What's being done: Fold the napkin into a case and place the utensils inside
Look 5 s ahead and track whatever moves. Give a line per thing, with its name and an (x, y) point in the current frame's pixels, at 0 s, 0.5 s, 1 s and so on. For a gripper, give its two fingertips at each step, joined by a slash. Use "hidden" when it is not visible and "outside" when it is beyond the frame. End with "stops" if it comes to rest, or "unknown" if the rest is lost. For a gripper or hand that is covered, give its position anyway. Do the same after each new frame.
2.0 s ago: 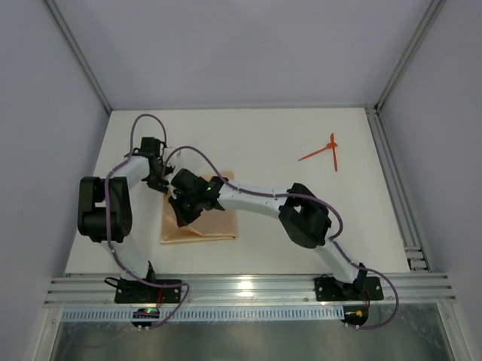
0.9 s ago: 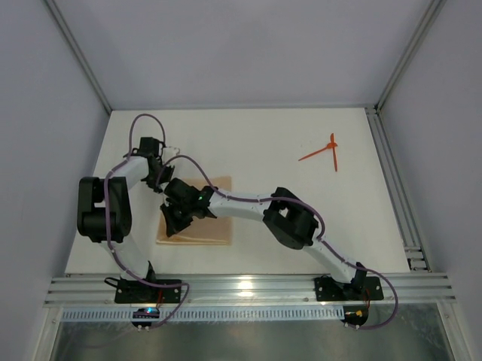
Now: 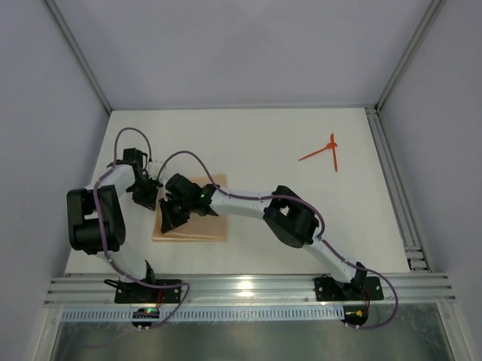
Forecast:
peach cloth napkin: (192, 209) (191, 210) (190, 211) (190, 211) (189, 212) (188, 213) (213, 212) (214, 212) (214, 212) (209, 215) (209, 215)
robot's left gripper: (153, 209)/(155, 209) (157, 209)/(158, 209) (151, 210)/(153, 210) (138, 208)/(149, 211) (144, 234)/(156, 237) (146, 233)/(155, 235) (154, 203)/(165, 206) (170, 216)/(176, 219) (172, 222)/(172, 222) (166, 229)/(166, 229) (166, 229)/(166, 229)
robot's right gripper: (163, 232)/(163, 232) (159, 235)/(160, 235) (153, 237)/(161, 233) (191, 203)/(201, 199) (217, 182)/(227, 184) (223, 187)/(223, 187) (255, 192)/(255, 192) (260, 191)/(265, 192) (224, 229)/(226, 229) (222, 246)/(222, 246) (213, 239)/(213, 239)

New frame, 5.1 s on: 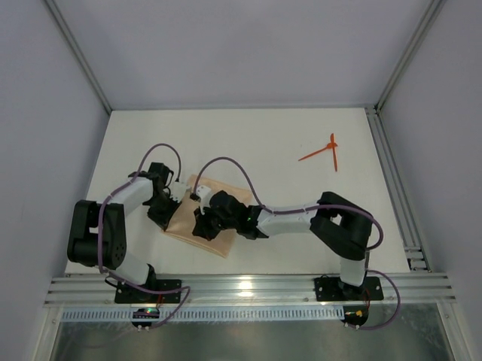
robot's left gripper: (166, 229)/(166, 229) (166, 229)/(166, 229) (166, 229)/(166, 229) (166, 229)/(166, 229) (157, 225)/(166, 230) (170, 176)/(178, 180) (195, 171)/(199, 173) (195, 173)/(199, 174) (194, 171)/(198, 173) (194, 175)/(197, 177) (194, 177)/(197, 178)
robot's right gripper: (194, 233)/(194, 233) (191, 241)/(191, 241) (214, 252)/(214, 252) (227, 257)/(227, 257) (232, 235)/(233, 234) (237, 181)/(241, 180) (239, 193)/(243, 192) (240, 196)/(244, 195) stops

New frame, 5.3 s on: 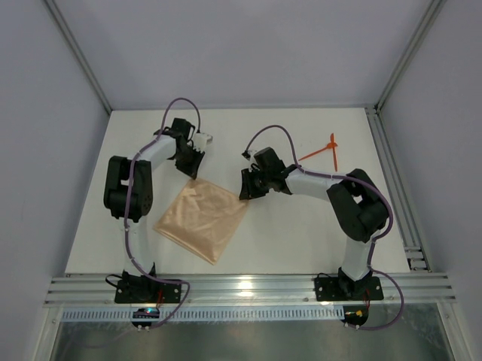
robot's left gripper: (194, 177)/(196, 178) (196, 176)/(196, 176) (197, 183)/(197, 183) (199, 192)/(199, 192) (204, 217)/(204, 217) (213, 240)/(213, 240) (216, 249)/(216, 249) (214, 255)/(214, 255) (212, 259)/(212, 259) (209, 237)/(210, 243) (167, 223)/(169, 225)
robot's right gripper: (240, 198)/(244, 197) (241, 199)/(245, 198) (241, 199)/(245, 198) (240, 200)/(244, 199) (242, 198)/(246, 197) (245, 202)/(249, 201) (241, 204)/(245, 203) (233, 214)/(236, 213) (233, 216)/(236, 216) stops

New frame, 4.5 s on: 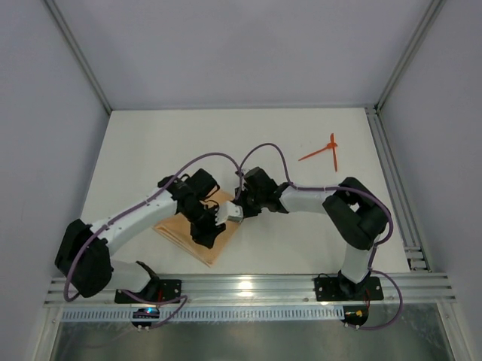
robot's left gripper: (211, 241)/(211, 247) (168, 222)/(169, 224) (163, 227)/(164, 229) stops
robot's right gripper: (233, 218)/(236, 217) (232, 217)/(234, 216) (227, 222)/(230, 221) (210, 266)/(213, 255) (206, 263)/(209, 250) (209, 263)/(211, 255) (210, 262)/(210, 262) (208, 266)/(208, 266) (208, 272)/(208, 268) (208, 255)/(214, 239) (247, 217)/(261, 215)

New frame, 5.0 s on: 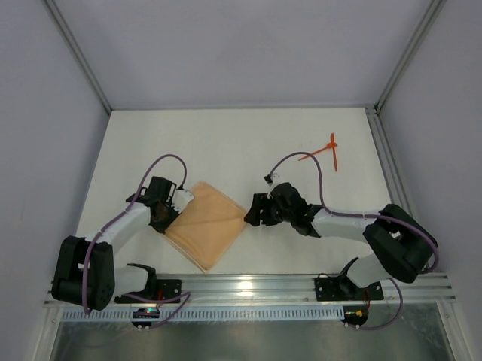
peach cloth napkin: (206, 226) (206, 226) (205, 219) (207, 212) (208, 211) (206, 212) (205, 213) (204, 215) (205, 216) (206, 217) (204, 221)
robot's left gripper: (162, 227)/(164, 229) (162, 227)/(164, 229) (168, 224)/(170, 226) (190, 208)/(197, 230) (196, 218)/(196, 240) (193, 233)/(193, 235) (191, 235)/(191, 235) (191, 236)/(191, 236) (193, 237)/(193, 237) (194, 239)/(194, 239) (193, 231)/(196, 252)
robot's right gripper: (245, 218)/(259, 217) (243, 218)/(249, 218) (247, 205)/(248, 205) (244, 190)/(244, 190) (244, 191)/(244, 191) (245, 188)/(252, 188) (241, 243)/(245, 223) (227, 255)/(227, 234) (217, 252)/(219, 233) (220, 242)/(220, 241) (220, 231)/(220, 231)

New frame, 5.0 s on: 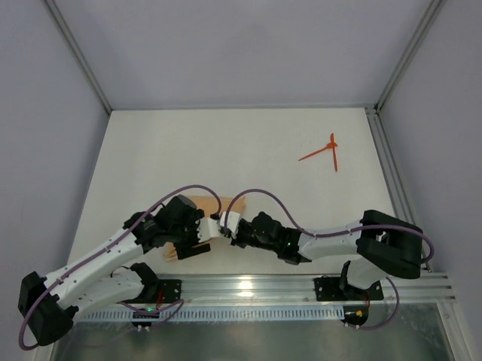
peach cloth napkin: (203, 222) (200, 224) (200, 228) (200, 226) (201, 223) (202, 218) (203, 218) (208, 222) (213, 231) (218, 240) (224, 231)
robot's left gripper: (193, 230)/(197, 252) (193, 225)/(199, 249) (198, 214)/(207, 240) (204, 208)/(215, 234) (200, 216)/(207, 233) (181, 228)/(185, 240) (177, 236)/(177, 236) (163, 224)/(163, 224) (167, 215)/(167, 215) (180, 223)/(180, 223) (197, 199)/(197, 199)
robot's right gripper: (219, 230)/(219, 230) (220, 222)/(220, 222) (220, 218)/(220, 217) (220, 218)/(220, 218) (218, 211)/(218, 211) (223, 208)/(223, 208) (225, 210)/(225, 209) (222, 212)/(222, 212) (223, 251)/(223, 251) (237, 237)/(238, 237) (251, 213)/(251, 213)

